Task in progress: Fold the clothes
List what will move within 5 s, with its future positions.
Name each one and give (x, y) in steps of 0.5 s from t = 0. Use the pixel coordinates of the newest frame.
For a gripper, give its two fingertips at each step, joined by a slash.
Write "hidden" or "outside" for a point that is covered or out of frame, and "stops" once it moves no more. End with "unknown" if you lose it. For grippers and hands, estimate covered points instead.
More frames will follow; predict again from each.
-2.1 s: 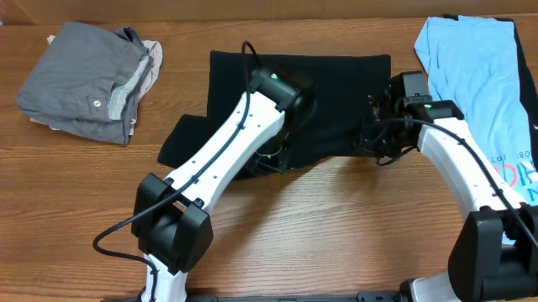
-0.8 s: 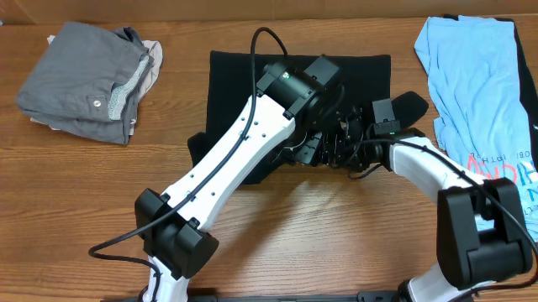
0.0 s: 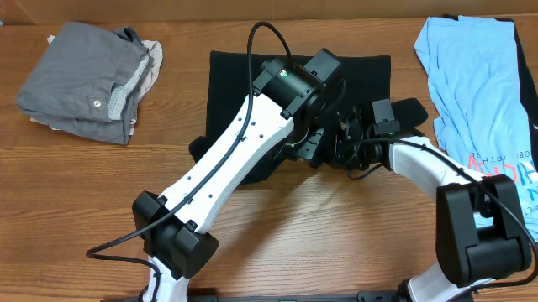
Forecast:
black t-shirt: (298, 112) (299, 120) (302, 138) (302, 148) (302, 154) (300, 155) (300, 155) (300, 154) (259, 132) (242, 122) (243, 123)
robot's left gripper: (289, 151)/(289, 151) (278, 161)/(279, 161) (254, 199)/(255, 199) (255, 208)/(277, 221) (256, 174)/(294, 193) (242, 74)/(278, 90) (240, 101)/(271, 117) (246, 91)/(276, 106) (200, 75)/(232, 80) (169, 103)/(204, 100) (177, 76)/(213, 74)
robot's right gripper: (322, 160)/(322, 160) (357, 197)/(357, 197) (364, 220)/(364, 220) (371, 227)/(379, 231) (358, 191)/(373, 199) (350, 166)/(370, 175) (349, 168)/(370, 176) (353, 171)/(375, 180) (354, 170)/(377, 178) (326, 159)/(348, 163) (319, 162)/(325, 163)

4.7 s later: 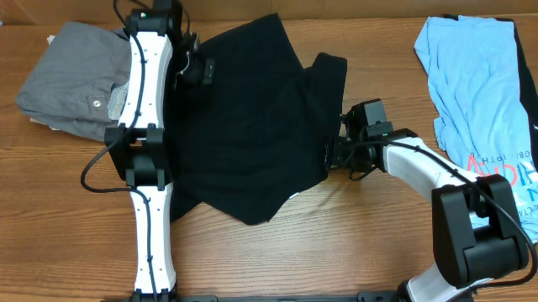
black t-shirt: (242, 122) (243, 123) (278, 129) (312, 131) (316, 131) (315, 131) (313, 131) (311, 131) (310, 130) (317, 127) (319, 129)
robot's left gripper: (175, 86)/(211, 84) (177, 76)/(213, 74) (177, 76)/(213, 74) (182, 88)/(217, 87) (187, 113)/(219, 113) (202, 122)/(202, 122) (188, 125)/(188, 125) (175, 126)/(175, 126) (174, 125)/(174, 125) (174, 124)/(174, 124) (167, 135)/(178, 132)
robot's right gripper: (322, 158)/(341, 161) (327, 165)/(327, 165) (384, 160)/(384, 160) (428, 133)/(428, 133) (441, 123)/(441, 123) (425, 113)/(453, 132) (392, 137)/(418, 161) (359, 181)/(393, 202) (385, 204)/(388, 206) (413, 208)/(413, 208) (403, 201)/(421, 222)

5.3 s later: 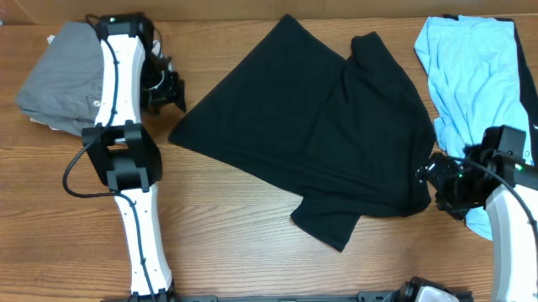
black t-shirt: (318, 129) (318, 129) (306, 131) (286, 134) (270, 136) stops
robot's left gripper: (162, 110)/(187, 106) (245, 33)/(276, 50) (271, 65)/(295, 84) (236, 81)/(269, 90) (178, 112)/(213, 109) (178, 110)/(213, 109) (178, 110)/(213, 109) (178, 110)/(213, 108) (178, 110)/(213, 108) (178, 109)/(213, 107) (182, 77)/(217, 75)
robot's right gripper: (411, 173)/(436, 197) (388, 154)/(418, 170) (386, 154)/(418, 170) (387, 149)/(419, 165) (379, 129)/(408, 142) (379, 86)/(406, 91) (355, 86)/(377, 86) (371, 92)/(376, 93) (394, 95)/(398, 96) (402, 101)/(412, 106) (363, 57)/(385, 59)

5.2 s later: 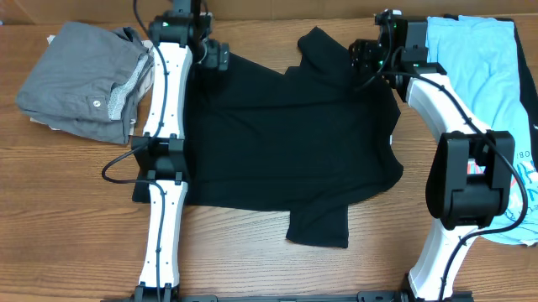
robot's left gripper: (193, 58)/(228, 58) (230, 59)/(260, 64) (222, 59)/(252, 64) (201, 64)/(232, 65) (198, 58)/(232, 58) outside (124, 22)/(184, 20) (114, 119)/(167, 108) (132, 168)/(174, 152) (126, 193)/(154, 178) (134, 202)/(149, 195)
robot's right gripper: (352, 50)/(375, 50) (346, 60)/(365, 60) (334, 74)/(352, 75) (358, 75)/(377, 78) (362, 73)/(391, 78) outside (419, 88)/(469, 92) (394, 161)/(435, 175) (346, 201)/(381, 211) (338, 199)/(372, 209) (339, 197)/(372, 208)

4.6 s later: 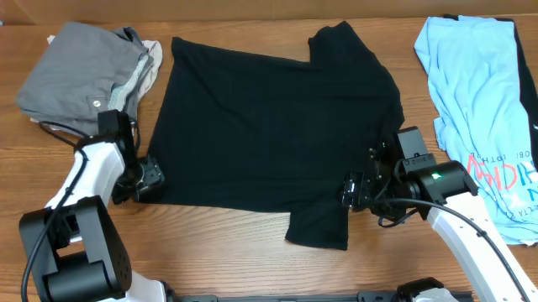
black t-shirt: (273, 133) (271, 136) (271, 136) (273, 138) (276, 141) (279, 144) stops
robot's left gripper: (128, 196)/(155, 183) (142, 198)/(143, 198) (143, 198)/(143, 198) (143, 198)/(143, 198) (142, 197)/(143, 197) (142, 196)/(143, 196) (142, 196)/(143, 196) (142, 194)/(142, 194) (142, 194)/(142, 194) (143, 198)/(143, 197) (139, 192)/(139, 192)
robot's right gripper: (338, 199)/(372, 209) (344, 198)/(376, 210) (357, 198)/(377, 210) (356, 204)/(366, 211) (369, 211)/(369, 211) (378, 212)/(391, 222) (342, 231)/(364, 239) (324, 256)/(352, 265) (335, 274)/(340, 275) (348, 275)/(348, 275) (353, 252)/(353, 252)

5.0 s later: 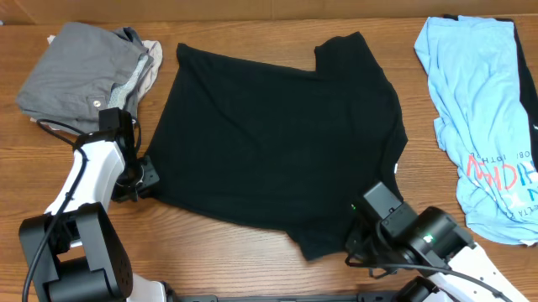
black t-shirt: (281, 144) (282, 129) (282, 125) (284, 122) (284, 120) stops
robot's left gripper: (139, 192)/(139, 192) (133, 180)/(133, 180) (132, 164)/(133, 164) (140, 138)/(140, 138) (139, 118)/(139, 118) (146, 112)/(150, 110) (157, 98)/(160, 97) (149, 98)/(149, 98) (142, 89)/(145, 88) (140, 90)/(145, 88) (137, 98)/(150, 94)
robot's right gripper: (353, 252)/(353, 252) (381, 204)/(381, 204) (376, 172)/(377, 172) (385, 158)/(385, 158) (381, 153)/(381, 153) (380, 151)/(380, 151) (380, 149)/(381, 149) (381, 149)/(381, 149) (381, 149)/(381, 149) (380, 135)/(380, 135) (362, 144)/(395, 154)

